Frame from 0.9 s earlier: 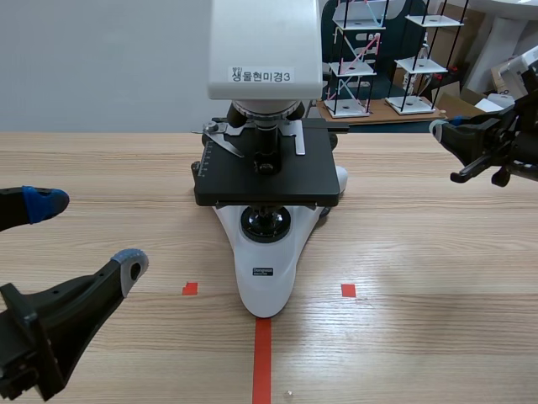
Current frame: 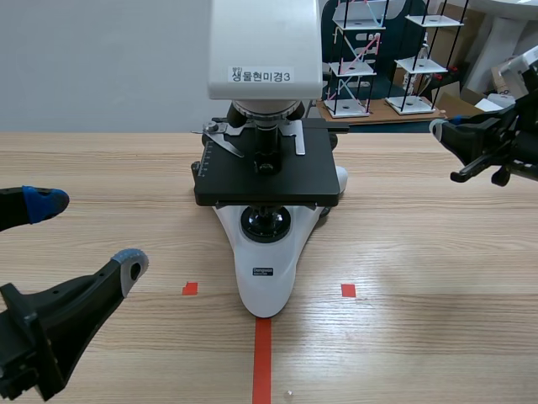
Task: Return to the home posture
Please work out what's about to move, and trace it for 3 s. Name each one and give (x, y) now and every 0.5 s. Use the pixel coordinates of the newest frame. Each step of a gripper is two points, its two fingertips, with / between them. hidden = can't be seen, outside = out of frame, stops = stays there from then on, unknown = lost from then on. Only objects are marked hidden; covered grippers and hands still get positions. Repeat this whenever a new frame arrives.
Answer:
robot's right gripper: (442, 127)/(442, 127) (519, 155)/outside outside (517, 285)/outside (517, 291)/outside stops

